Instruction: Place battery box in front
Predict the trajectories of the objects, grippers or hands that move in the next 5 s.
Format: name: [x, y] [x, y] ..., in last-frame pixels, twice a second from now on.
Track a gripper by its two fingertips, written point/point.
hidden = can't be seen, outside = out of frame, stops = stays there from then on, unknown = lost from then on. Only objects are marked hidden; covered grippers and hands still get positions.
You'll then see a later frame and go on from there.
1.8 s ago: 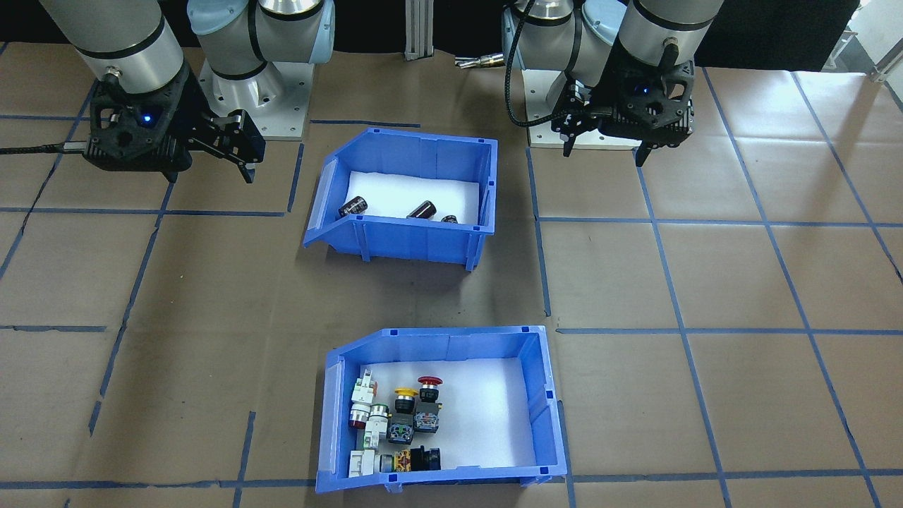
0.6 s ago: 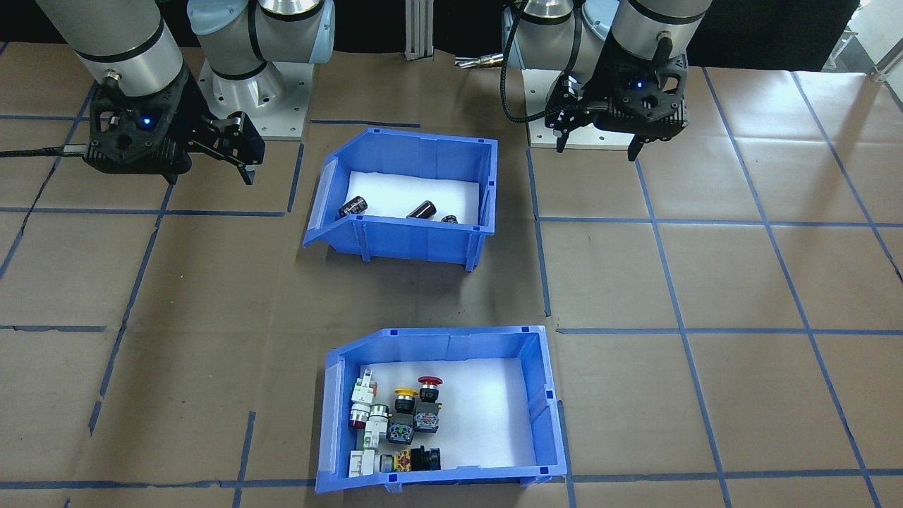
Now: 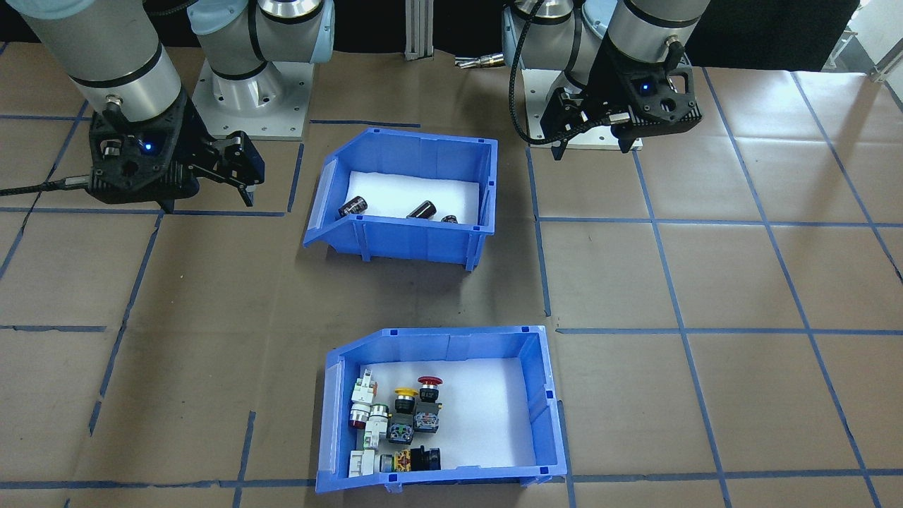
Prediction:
blue bin with batteries: [404, 198] [404, 198] [404, 198] [404, 198] [404, 198] [404, 198] [404, 198] [407, 195] [418, 188] [433, 202] [454, 253]
blue bin with push buttons: [440, 408] [440, 408] [440, 408] [440, 408] [440, 408] [440, 408] [440, 407] [397, 408] [262, 413] [166, 398] [133, 348]
left gripper: [250, 205]/[168, 212] [287, 224]/[211, 262] [365, 285]/[330, 317] [434, 322]/[425, 345] [481, 330]/[479, 348] [475, 343]/[473, 356] [469, 350]/[468, 360] [422, 348]/[421, 356] [292, 340]/[287, 350] [195, 319]/[188, 328] [154, 274]/[147, 282]
right gripper: [556, 159]/[625, 152] [539, 145]/[589, 119] [507, 131]/[532, 104] [480, 122]/[490, 96] [462, 120]/[467, 95] [450, 132]/[454, 112] [443, 143]/[445, 130] [443, 149]/[445, 142] [445, 148]/[446, 141] [455, 164]/[456, 157] [479, 210]/[481, 202]

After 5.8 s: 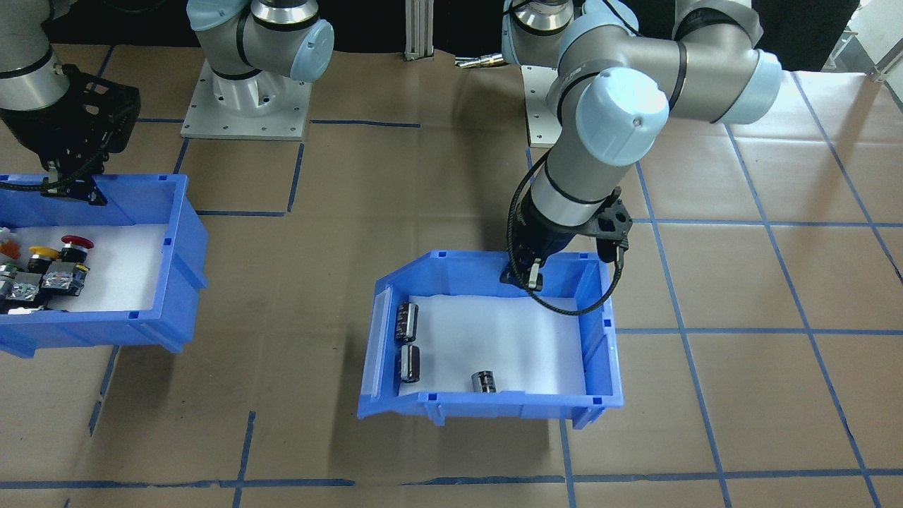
blue bin with batteries: [491, 337] [442, 375] [393, 413] [383, 417] [385, 411] [386, 405] stops
blue bin with push buttons: [78, 264] [93, 260] [109, 256] [132, 244] [158, 228] [183, 213] [225, 205] [274, 200] [321, 199] [359, 212] [369, 217]
left gripper: [85, 198]/[78, 205] [101, 195]/[93, 202] [116, 192]/[109, 200] [140, 182]/[133, 189] [165, 169]/[159, 176] [190, 156]/[186, 163] [236, 150]/[232, 157] [289, 148]/[287, 155] [340, 148]/[338, 155] [378, 161]/[378, 168] [389, 166]/[388, 174]
right gripper: [519, 288]/[522, 279] [472, 328]/[475, 318] [425, 368]/[428, 357] [450, 363]/[461, 348] [497, 346]/[517, 325] [543, 328]/[572, 302] [577, 299]/[623, 279] [606, 266]/[671, 257] [623, 230]/[702, 231] [590, 182]/[667, 186] [581, 169]/[658, 174]

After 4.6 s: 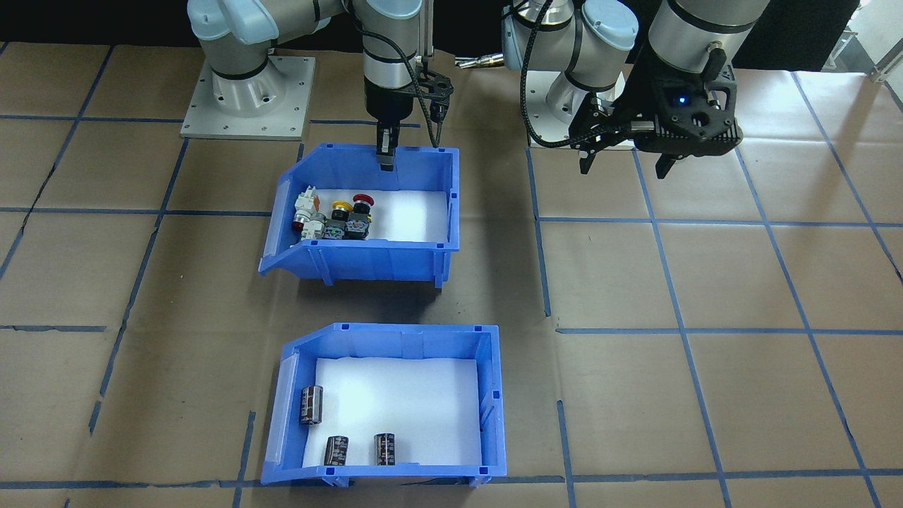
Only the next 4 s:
left gripper: [385, 164]/[385, 171] [389, 166]/[389, 174] [386, 164]/[379, 176] [365, 152]/[345, 174] [345, 141]/[311, 173] [317, 150]/[268, 178] [282, 176]/[219, 188] [248, 202]/[172, 197] [248, 199]/[172, 195]

